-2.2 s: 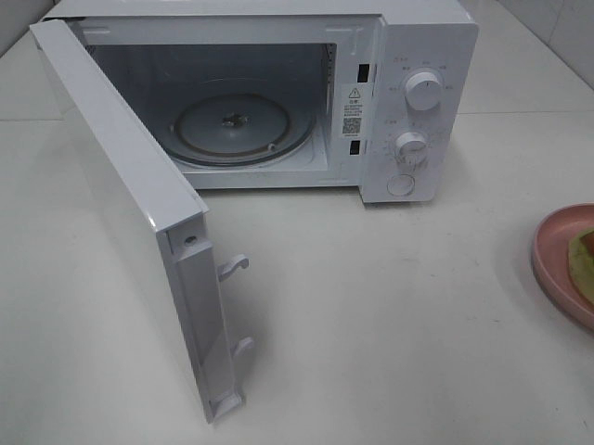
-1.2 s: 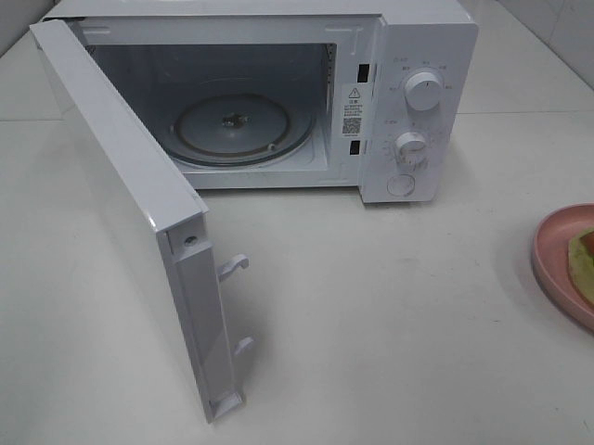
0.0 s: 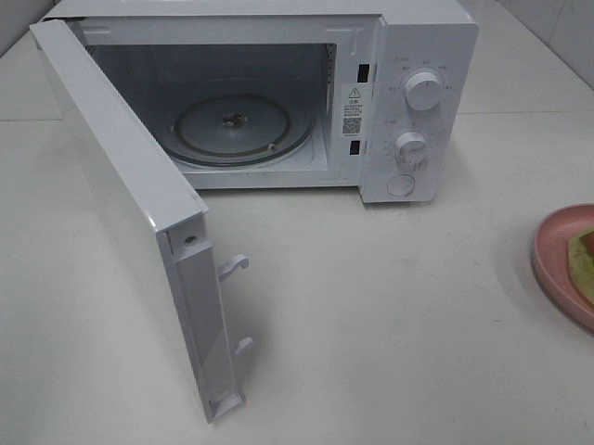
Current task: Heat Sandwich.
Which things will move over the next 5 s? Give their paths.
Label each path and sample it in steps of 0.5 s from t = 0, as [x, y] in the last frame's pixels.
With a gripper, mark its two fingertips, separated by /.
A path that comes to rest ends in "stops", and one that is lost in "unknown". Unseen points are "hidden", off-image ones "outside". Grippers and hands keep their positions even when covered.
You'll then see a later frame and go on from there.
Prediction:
white microwave door: [131, 201] [131, 201] [131, 201] [131, 201] [131, 201] [131, 201] [131, 201] [131, 201] [139, 199] [154, 194] [189, 172]
black robot gripper: outside outside outside outside outside outside outside outside outside [123, 172]/[135, 225] [179, 162]/[195, 213]

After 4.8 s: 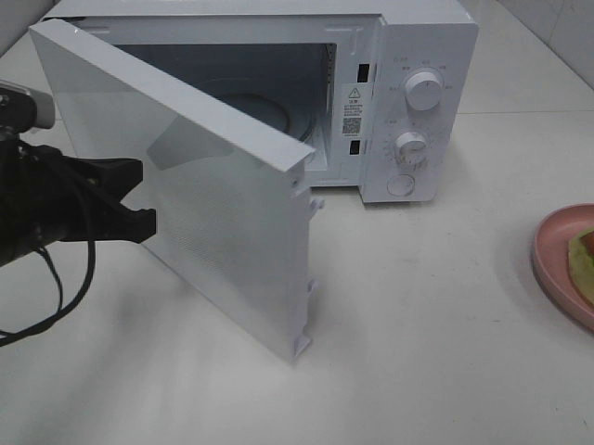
white microwave door: [174, 186] [213, 149] [219, 129] [219, 127] [219, 125] [219, 121] stops
black robot gripper: [142, 171]/[155, 223] [235, 149]/[255, 198] [284, 112]/[313, 150] [312, 95]/[344, 129] [337, 102]/[370, 134] [342, 106]/[375, 135] [343, 111]/[377, 138] [343, 112]/[377, 139] [355, 108]/[391, 136] [373, 100]/[414, 132] [315, 124]/[345, 165]

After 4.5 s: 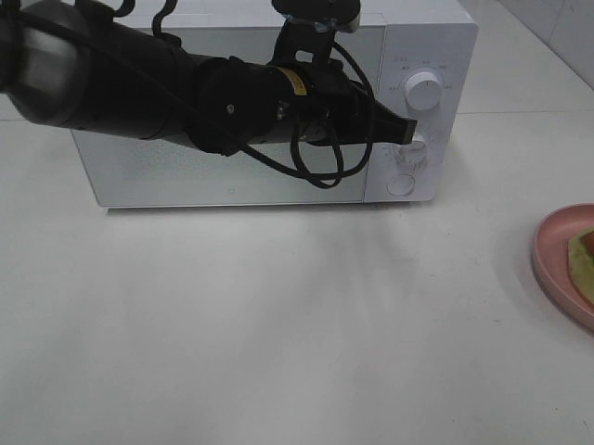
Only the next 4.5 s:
black robot gripper: [373, 100]/[414, 132] [315, 124]/[345, 165] [256, 148]/[275, 198] [198, 172]/[206, 232] [6, 132]/[37, 197] outside outside outside outside outside

